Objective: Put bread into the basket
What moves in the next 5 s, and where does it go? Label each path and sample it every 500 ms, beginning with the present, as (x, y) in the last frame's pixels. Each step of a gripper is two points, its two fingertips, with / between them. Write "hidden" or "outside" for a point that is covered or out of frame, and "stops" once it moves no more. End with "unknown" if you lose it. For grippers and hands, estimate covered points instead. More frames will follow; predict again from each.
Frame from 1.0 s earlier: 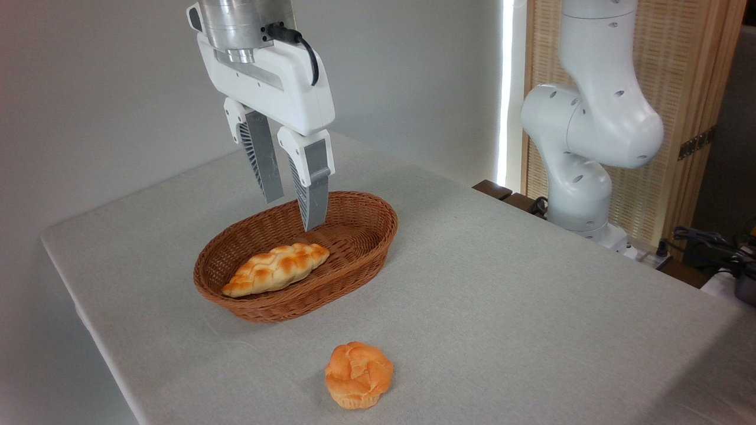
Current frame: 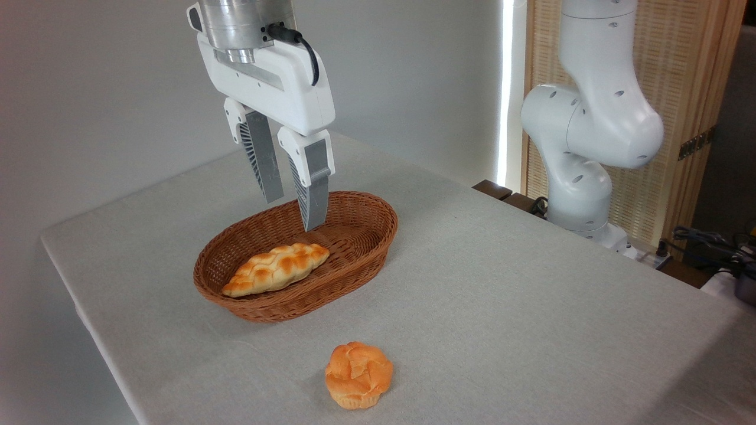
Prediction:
round orange bread bun: (358, 375) (358, 375) (357, 375) (356, 375) (356, 375) (349, 366) (348, 364) (351, 367) (347, 332) (338, 272) (313, 214)
robot gripper: (274, 199)/(314, 229) (288, 253)/(333, 281) (306, 288)/(352, 316) (325, 319)/(370, 347) (344, 351)/(389, 378) (335, 356)/(379, 385) (335, 358)/(371, 385) (340, 360)/(366, 382) (338, 324)/(360, 343) (330, 264)/(353, 282) (305, 207)/(327, 222)

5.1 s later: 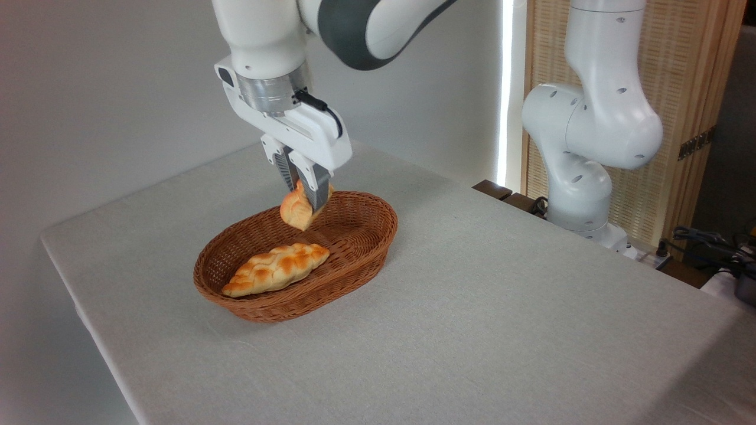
round orange bread bun: (306, 203) (317, 201) (341, 215) stops
robot gripper: (298, 196)/(319, 210) (312, 196)/(332, 208) (307, 194)/(340, 216) (297, 197)/(335, 221) (271, 186)/(314, 211) (273, 180)/(314, 205) (280, 190)/(324, 212) (281, 198)/(326, 220) stops

